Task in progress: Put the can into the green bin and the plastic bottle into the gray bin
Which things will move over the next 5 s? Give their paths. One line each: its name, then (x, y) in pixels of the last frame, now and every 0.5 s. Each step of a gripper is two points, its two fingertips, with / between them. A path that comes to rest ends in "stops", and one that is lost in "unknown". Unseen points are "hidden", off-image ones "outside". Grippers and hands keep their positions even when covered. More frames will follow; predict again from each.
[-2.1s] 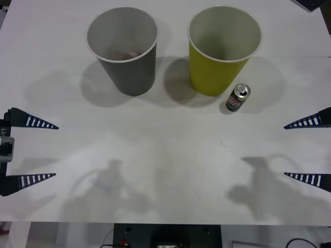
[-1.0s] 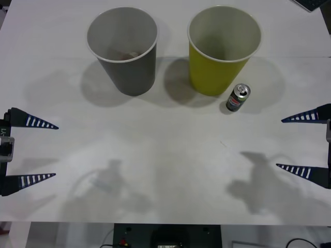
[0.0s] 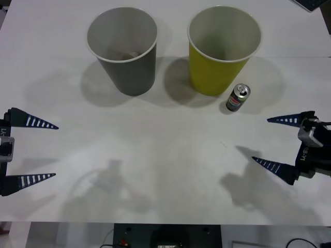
robot's right gripper: (255, 156)/(269, 122) (241, 153)/(265, 125) (232, 148)/(261, 129) (229, 143)/(258, 130) (229, 133)/(258, 122) (228, 123)/(256, 116) (223, 115)/(251, 109) (221, 106)/(249, 101) (219, 99)/(247, 96) (216, 95)/(244, 91) (224, 93)/(236, 91)

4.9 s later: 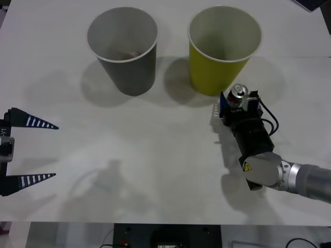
black Pepsi can: (236, 97) (234, 95) (235, 97) (239, 101) (245, 102) (258, 101) (277, 89) (293, 61) (284, 32) (255, 20) (234, 16)
robot's right gripper: (223, 93)/(237, 91) (229, 92)/(231, 92) (229, 95)/(232, 94) (232, 101)/(234, 99) (237, 103)/(239, 101) (250, 102)/(251, 101) (268, 94)/(270, 92) (285, 67)/(287, 65) (272, 38)/(275, 36) (245, 22)/(248, 21) (226, 20)/(232, 14)

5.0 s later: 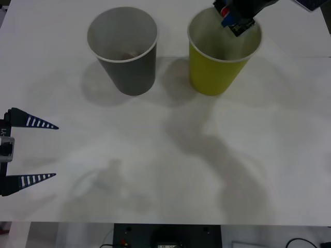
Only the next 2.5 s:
black Pepsi can: (234, 16) (228, 36) hidden hidden hidden hidden
robot's right gripper: (226, 20)/(232, 14) (221, 31)/(246, 6) (239, 36)/(262, 9) (259, 64)/(278, 31) (275, 104)/(285, 66) (288, 137)/(290, 96)

